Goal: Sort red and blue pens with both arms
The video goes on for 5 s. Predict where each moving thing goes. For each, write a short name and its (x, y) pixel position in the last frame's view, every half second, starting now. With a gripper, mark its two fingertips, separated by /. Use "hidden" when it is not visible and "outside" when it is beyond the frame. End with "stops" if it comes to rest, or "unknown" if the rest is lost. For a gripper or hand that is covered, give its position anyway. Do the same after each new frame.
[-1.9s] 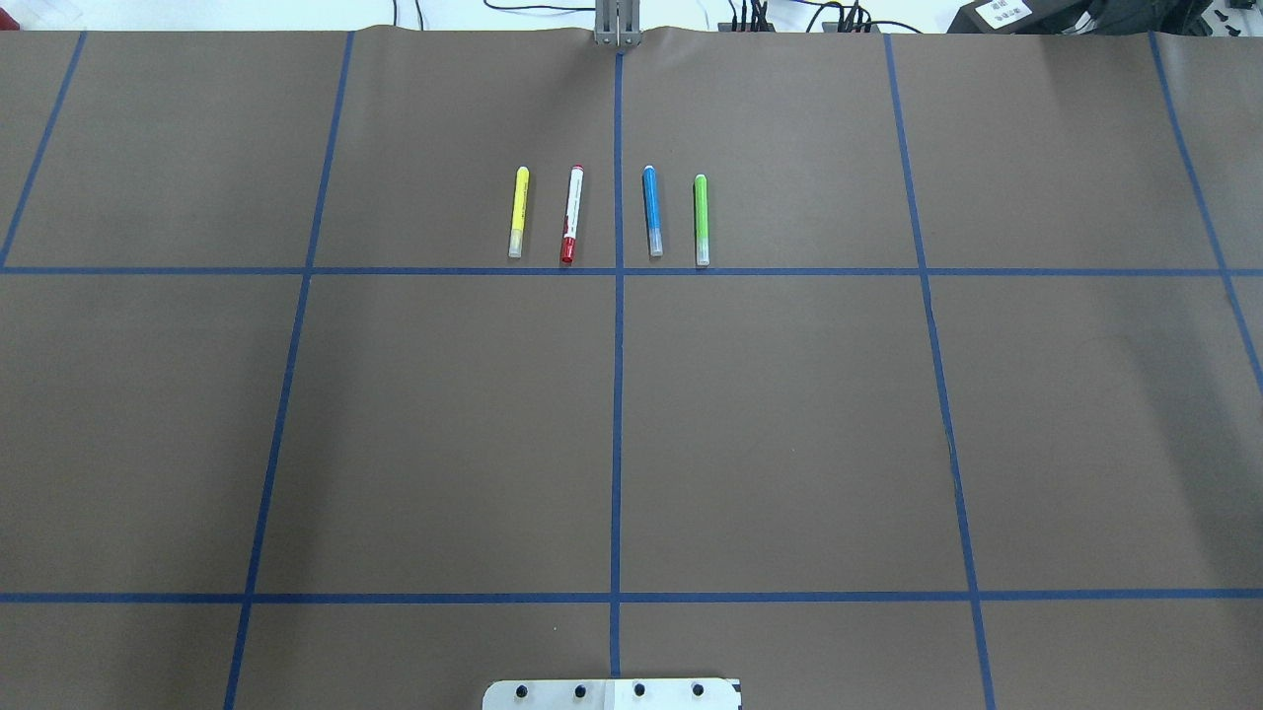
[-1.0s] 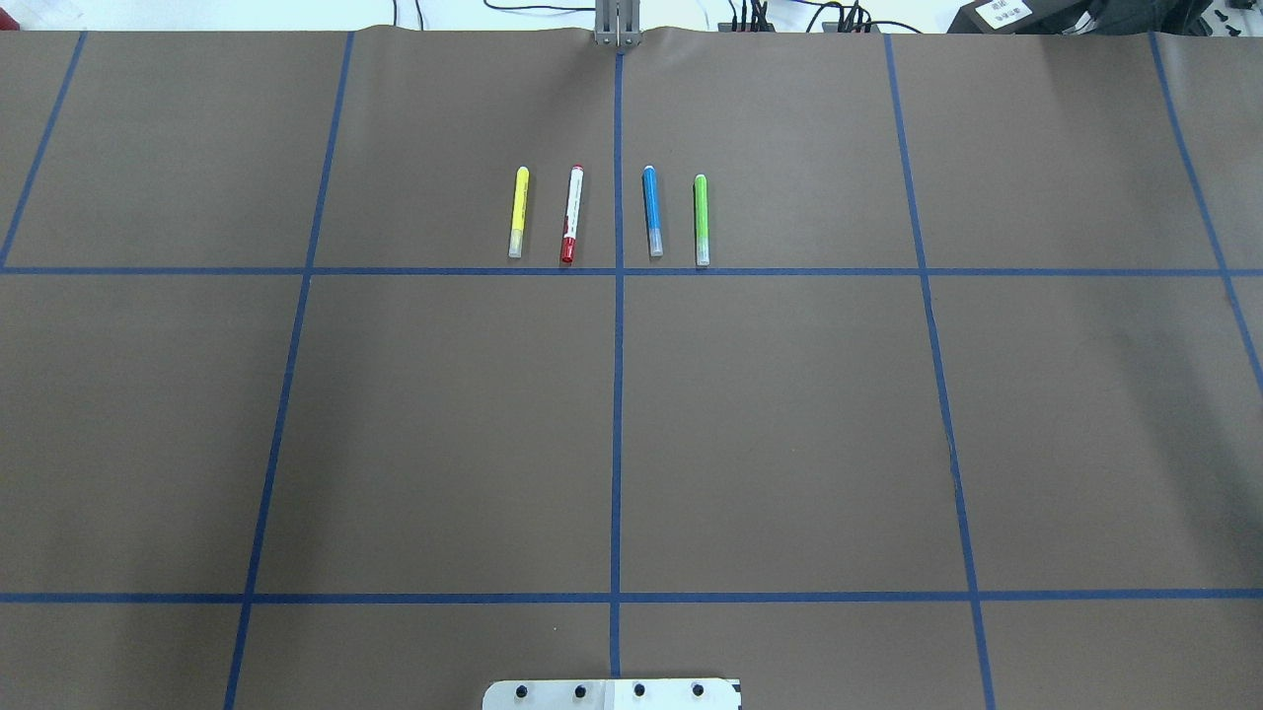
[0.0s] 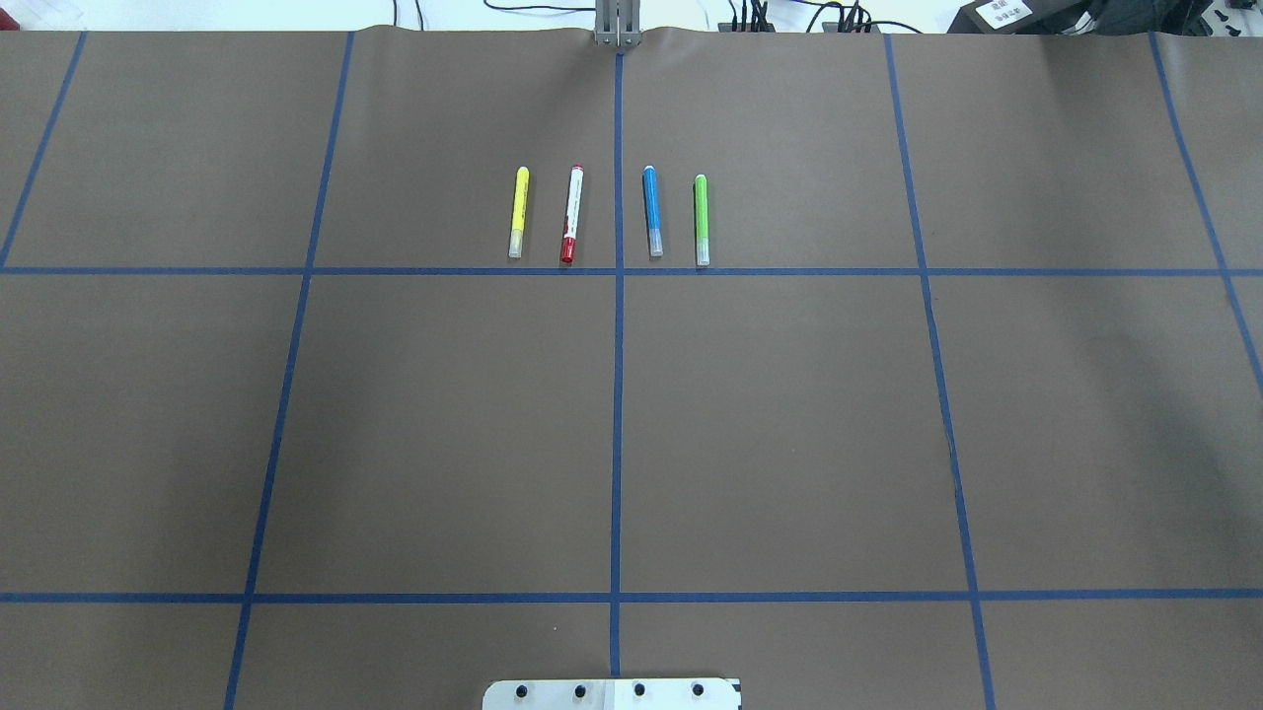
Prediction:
robot's left gripper: outside outside (114, 176)/(170, 191) (300, 194)/(361, 204) (396, 185)/(459, 193) (458, 172)/(525, 175) (524, 175)/(592, 179) (539, 199)/(598, 206) (561, 219)/(608, 225) (569, 227)/(602, 230) (571, 229)/(596, 232)
robot's right gripper: outside (1183, 142)/(1260, 122) (1114, 148)/(1191, 127) (1016, 189)/(1094, 173) (992, 200)/(1070, 184) stops

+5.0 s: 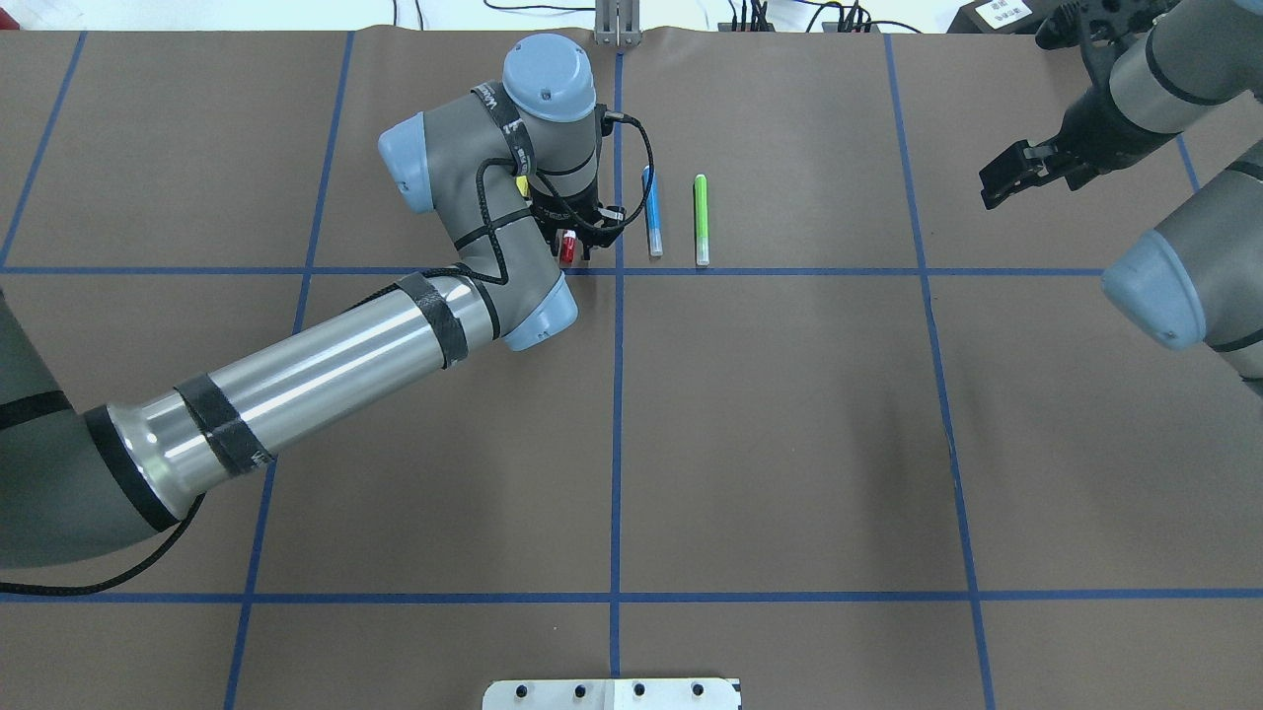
white marker with red cap: (572, 215) (572, 215) (562, 202) (551, 188) (503, 175) (345, 171) (145, 155) hidden hidden hidden hidden
robot's left gripper: (571, 229)/(596, 232) (574, 231)/(590, 232) (587, 222)/(599, 223) (587, 209)/(600, 209) (500, 207)/(515, 208) (340, 219)/(357, 220) (121, 214)/(138, 217) outside outside outside outside

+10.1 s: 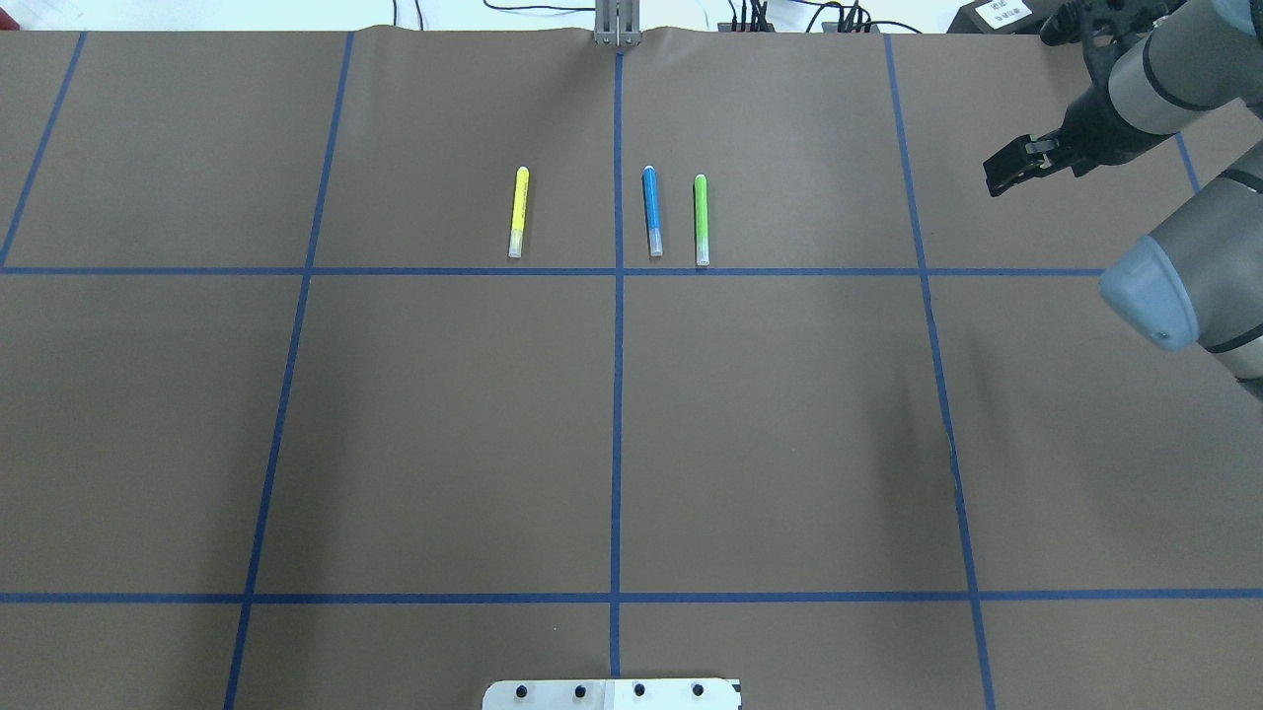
robot's right gripper: (994, 189)/(1072, 171) (994, 196)/(1071, 178) (990, 201)/(1066, 183) (958, 205)/(1034, 191) (831, 206)/(907, 205) (710, 185)/(784, 188) (629, 190)/(698, 192) (606, 216)/(672, 218) (635, 235)/(673, 235) (643, 242)/(671, 242) (646, 245)/(667, 245)

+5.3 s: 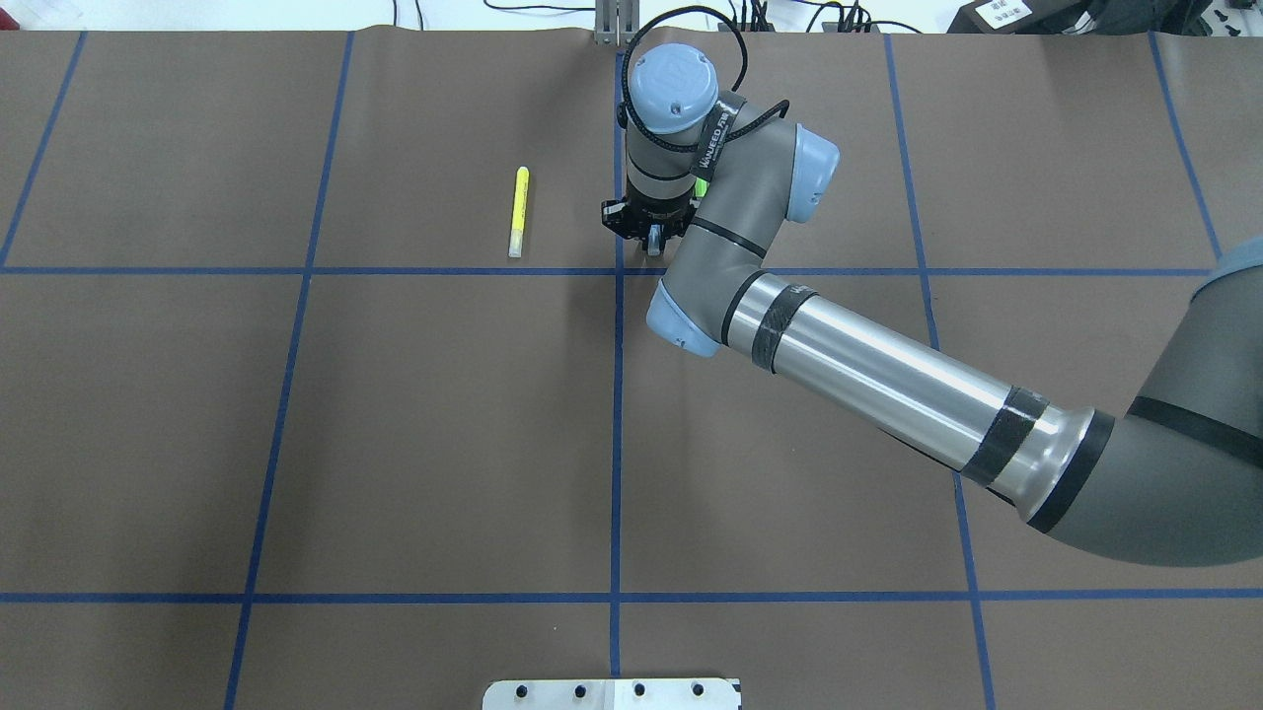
blue pen: (653, 211) (702, 175) (750, 139) (799, 102) (970, 119) (1097, 132) hidden hidden hidden hidden hidden
robot's right gripper: (649, 245)/(662, 244) (639, 218)/(652, 217) (691, 165)/(705, 166) (785, 144)/(799, 146) (949, 153)/(963, 158) (1130, 183)/(1144, 189) outside outside outside outside outside

